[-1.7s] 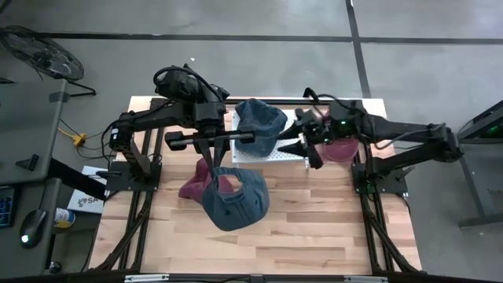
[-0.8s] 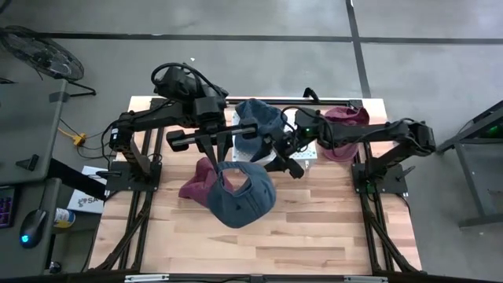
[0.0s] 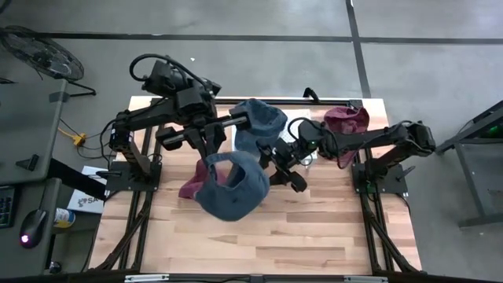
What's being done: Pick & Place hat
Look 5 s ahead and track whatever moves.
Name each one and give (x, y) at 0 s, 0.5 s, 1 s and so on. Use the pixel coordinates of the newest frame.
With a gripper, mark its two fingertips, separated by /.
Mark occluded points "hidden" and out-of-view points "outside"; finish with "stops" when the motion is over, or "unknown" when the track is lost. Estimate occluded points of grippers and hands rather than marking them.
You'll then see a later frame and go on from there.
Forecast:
blue baseball cap: (233, 188) (234, 188) (236, 188) (237, 189) (233, 192) (234, 190) (229, 197) (233, 193) (232, 186) (239, 165) (250, 130)
robot's left gripper: (209, 167)/(209, 167) (211, 166)/(211, 166) (211, 165)/(211, 165) (211, 166)/(211, 166) (208, 168)/(208, 168) (208, 168)/(208, 168) (207, 169)/(207, 169) (207, 168)/(207, 168) (212, 166)/(208, 167) (235, 143)/(211, 153) (247, 76)/(227, 95)
robot's right gripper: (259, 186)/(251, 176) (252, 168)/(246, 157) (244, 167)/(238, 156) (248, 169)/(240, 159) (246, 164)/(239, 153) (243, 165)/(235, 154) (242, 188)/(231, 179) (246, 194)/(237, 189) (247, 193)/(246, 192) (252, 176)/(252, 176) (264, 157)/(264, 157)

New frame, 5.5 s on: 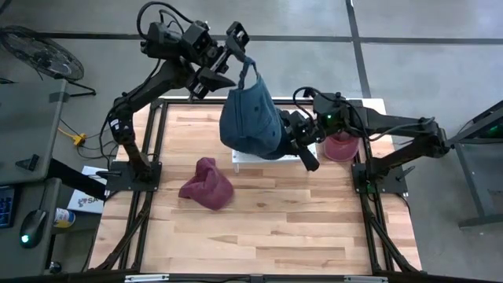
blue baseball cap: (252, 119) (254, 124) (256, 129) (277, 104) (311, 60) (318, 46) (324, 31) (325, 31) (326, 30) (327, 29) (318, 20)
robot's left gripper: (247, 59)/(231, 80) (248, 72)/(231, 89) (259, 63)/(246, 78) (250, 57)/(238, 69) (269, 52)/(264, 61) (285, 60)/(285, 66) (291, 52)/(289, 56) (300, 51)/(297, 54) (298, 52)/(297, 53) (298, 52)/(297, 53) (292, 38)/(291, 39)
robot's right gripper: (267, 158)/(266, 158) (272, 157)/(272, 157) (275, 160)/(275, 160) (281, 127)/(281, 127) (305, 87)/(306, 87) (309, 71)/(309, 71) (315, 61)/(315, 61) (311, 57)/(311, 57) (311, 55)/(311, 55) (315, 53)/(317, 48) (321, 83)/(326, 73)

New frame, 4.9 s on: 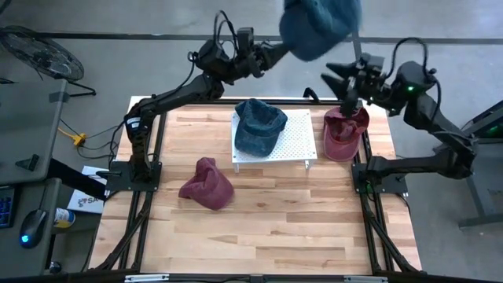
blue baseball cap: (320, 20) (309, 19) (326, 70) (331, 102) (308, 114) (266, 103) (263, 107) (262, 114) (260, 119) stops
robot's left gripper: (293, 42)/(293, 42) (289, 39)/(289, 39) (304, 94)/(304, 95) (304, 132)/(304, 132) (292, 126)/(292, 126) (263, 125)/(263, 124) (259, 127)/(259, 126) (256, 136)/(256, 136) (253, 141)/(253, 141) (254, 143)/(254, 143) (255, 145)/(255, 145)
robot's right gripper: (321, 76)/(325, 66) (330, 99)/(335, 90) (345, 106)/(349, 96) (364, 110)/(367, 99) (363, 114)/(366, 103) stops

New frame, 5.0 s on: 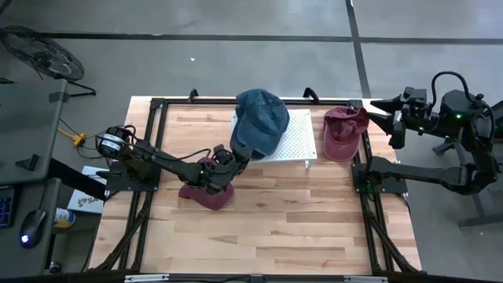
robot's left gripper: (255, 145)/(255, 145) (258, 147)/(259, 146) (258, 149)/(260, 146) (252, 149)/(253, 146) (245, 151)/(247, 149) (239, 141)/(243, 142) (246, 157)/(249, 163) (240, 162)/(240, 170) (238, 166)/(238, 174) (236, 166)/(236, 174) (235, 163)/(234, 171)
robot's right gripper: (363, 114)/(367, 104) (363, 114)/(367, 104) (363, 114)/(367, 104) (362, 114)/(366, 104) (362, 114)/(366, 104) (362, 116)/(366, 106) (362, 116)/(366, 106) (361, 124)/(363, 113) stops

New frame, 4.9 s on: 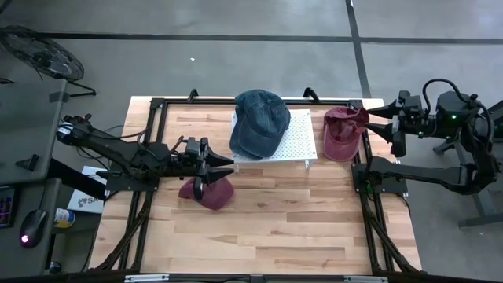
robot's left gripper: (235, 163)/(234, 171) (235, 164)/(234, 172) (235, 166)/(234, 174) (231, 168)/(232, 176) (230, 196)/(232, 204) (225, 194)/(227, 202) (224, 188)/(227, 196) stops
robot's right gripper: (361, 125)/(363, 113) (361, 125)/(363, 113) (361, 125)/(363, 113) (361, 124)/(363, 112) (361, 124)/(363, 112) (359, 116)/(365, 105) (351, 126)/(359, 117) (333, 146)/(342, 142) (320, 147)/(329, 145) stops

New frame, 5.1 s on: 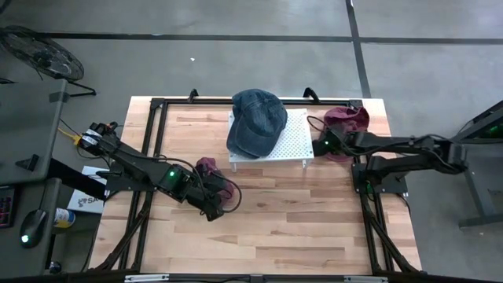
maroon baseball cap: (345, 133) (343, 132) (340, 130) (326, 111) (328, 83) (322, 80) (320, 90) (323, 92) (332, 87) (335, 81) (336, 75)
robot's left gripper: (222, 188)/(224, 196) (221, 188)/(224, 195) (221, 187)/(224, 195) (221, 187)/(224, 194) (223, 186)/(225, 194) (223, 186)/(226, 193) (223, 186)/(226, 193) (238, 170)/(243, 176) (269, 143)/(272, 151) (287, 129)/(290, 138) (303, 120)/(305, 127)
robot's right gripper: (318, 146)/(327, 144) (322, 147)/(325, 146) (326, 146)/(326, 146) (328, 129)/(328, 129) (337, 107)/(337, 107) (332, 105)/(332, 105) (333, 117)/(333, 117) (333, 121)/(333, 121) (344, 119)/(344, 119) (344, 109)/(344, 108) (347, 103)/(347, 103)

